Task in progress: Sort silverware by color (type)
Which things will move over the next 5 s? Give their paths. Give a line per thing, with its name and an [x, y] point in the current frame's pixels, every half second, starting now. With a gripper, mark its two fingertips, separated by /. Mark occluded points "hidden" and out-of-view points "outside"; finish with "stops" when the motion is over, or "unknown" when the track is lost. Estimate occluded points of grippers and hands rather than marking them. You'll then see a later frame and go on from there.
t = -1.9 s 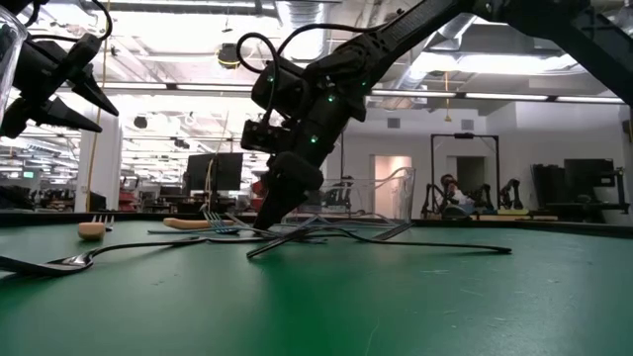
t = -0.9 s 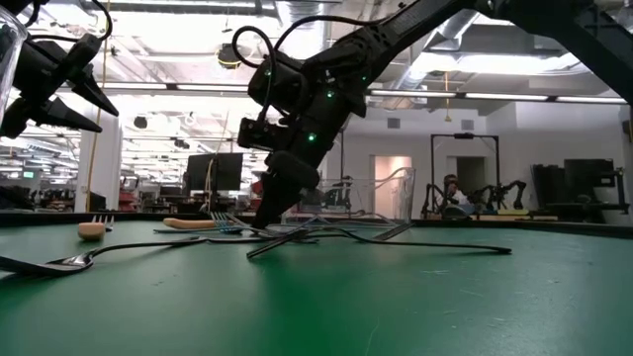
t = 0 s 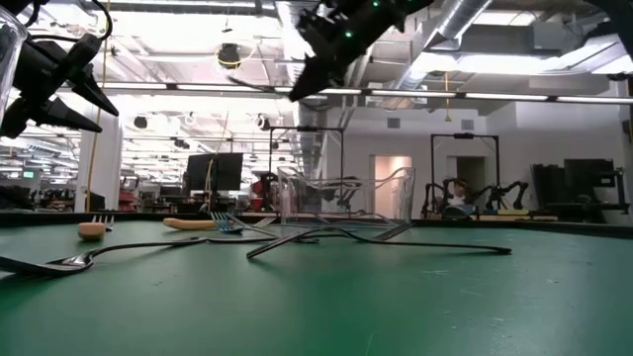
gray plastic fork: [280, 94] [351, 155] [355, 170] [358, 186] [362, 201] [364, 208] [366, 215] stops
robot's right gripper: [287, 99]/[288, 100] [351, 155]/[352, 155] [362, 193]/[362, 193] [364, 203]/[365, 203] [359, 203]/[362, 203] [344, 181]/[350, 181] [286, 91]/[289, 100] [317, 111]/[314, 121] [316, 127]/[316, 135] [324, 119]/[317, 134] [346, 243]/[335, 241]

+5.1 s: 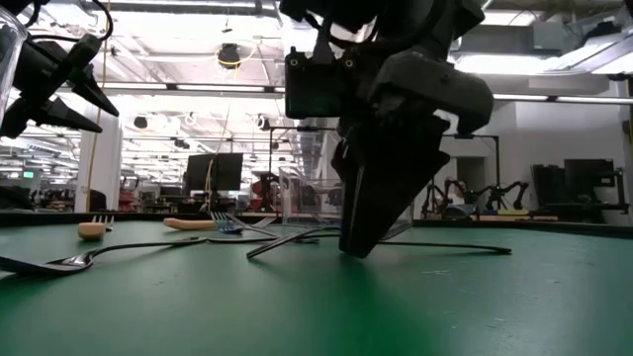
robot's right gripper: [354, 264]/[343, 258] [365, 280]/[361, 275] [353, 262]/[353, 262] [341, 97]/[341, 98] [551, 2]/[551, 3] outside outside outside outside outside outside

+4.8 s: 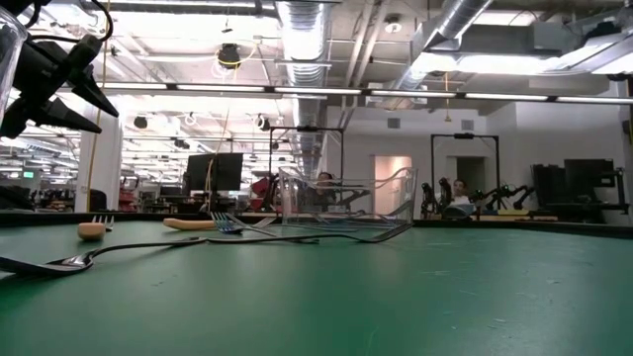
wooden-handled fork: [216, 224] [216, 224] [216, 224] [216, 224] [216, 224] [216, 224] [216, 223] [222, 225] [207, 189] [193, 78] hidden
black metal fork: [313, 236] [313, 236] [313, 236] [313, 236] [313, 236] [313, 236] [310, 235] [318, 226] [338, 237] stops
gray plastic fork: [289, 225] [289, 225] [289, 225] [289, 225] [289, 225] [289, 225] [295, 226] [309, 226] [316, 227] stops
robot's right gripper: outside outside outside [220, 47]/[227, 54] [187, 123]/[190, 122] [194, 192]/[189, 185] [202, 228]/[198, 222] [206, 236]/[206, 234] [175, 183]/[177, 183] [146, 16]/[151, 22] outside

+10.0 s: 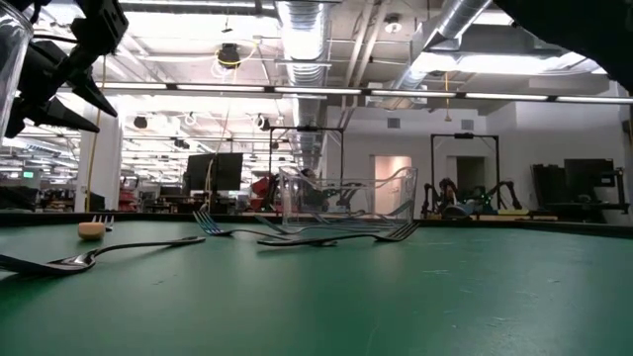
robot's right gripper: outside outside outside outside outside outside outside outside outside [343, 3]/[345, 15] [281, 87]/[285, 92]

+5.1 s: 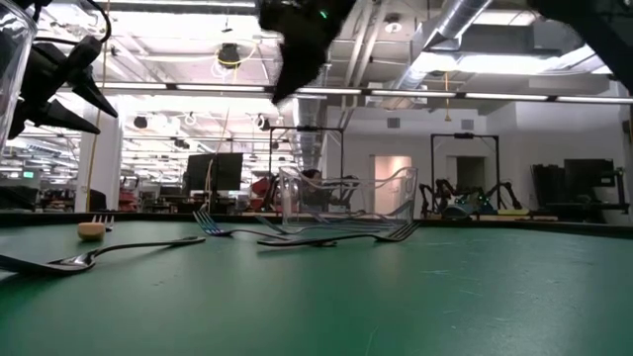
robot's right gripper: [270, 95]/[273, 99] [276, 122]/[273, 123] [311, 163]/[305, 166] [301, 180]/[293, 181] [274, 172]/[268, 170] [274, 171]/[267, 170] [309, 215]/[296, 213] [320, 234]/[308, 231] [314, 248]/[305, 243] [323, 261]/[318, 259] [315, 250]/[315, 250]

